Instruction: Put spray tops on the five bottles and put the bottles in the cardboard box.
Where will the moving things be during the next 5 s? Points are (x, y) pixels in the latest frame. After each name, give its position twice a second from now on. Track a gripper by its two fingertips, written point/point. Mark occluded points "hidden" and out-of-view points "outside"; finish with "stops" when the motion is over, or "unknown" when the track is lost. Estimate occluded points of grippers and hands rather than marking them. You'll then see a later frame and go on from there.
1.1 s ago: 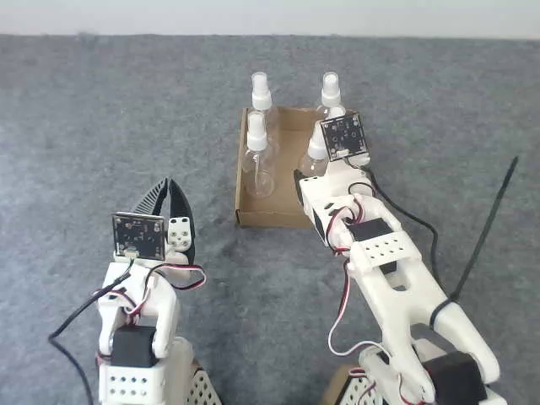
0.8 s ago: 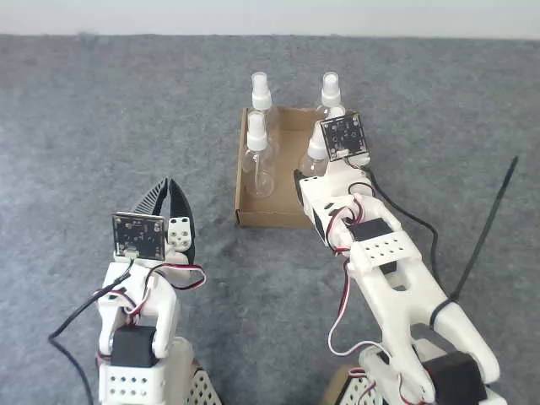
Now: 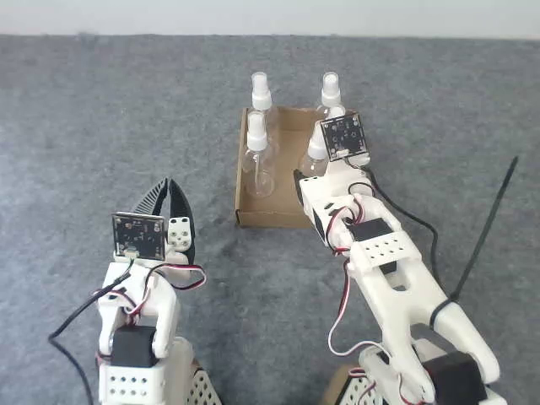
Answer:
clear spray bottle: (316, 163) (316, 163) (321, 175) (321, 175) (324, 176) stops
left gripper: (166, 177)/(171, 178) (166, 177)/(171, 178) (166, 177)/(171, 178) (166, 177)/(171, 178) (166, 177)/(171, 178) (167, 178)/(172, 179) (162, 179)/(167, 180) (147, 191)/(152, 192) (143, 219)/(149, 220) (142, 229)/(147, 230) (137, 237)/(142, 237)
right gripper: (296, 170)/(330, 165) (296, 170)/(330, 165) (297, 190)/(337, 181) (297, 186)/(337, 178) (303, 164)/(341, 159) (316, 140)/(343, 137) (343, 141)/(357, 138) (376, 195)/(386, 193) (389, 234)/(395, 233) (388, 254)/(394, 253) (385, 270)/(390, 269)

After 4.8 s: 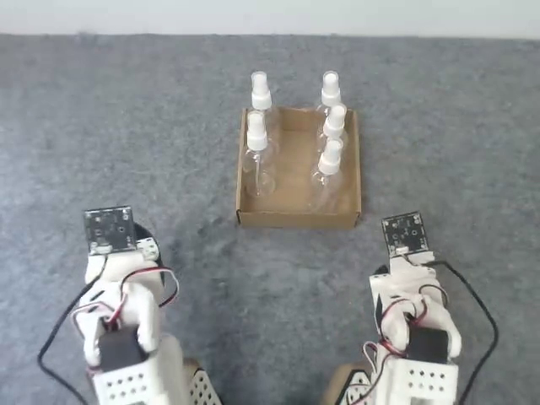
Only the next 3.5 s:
left gripper: (129, 223)/(134, 223) (149, 257)/(154, 257) stops
right gripper: (384, 265)/(389, 264) (386, 278)/(391, 277) (409, 283)/(414, 283) (418, 285)/(424, 285) stops

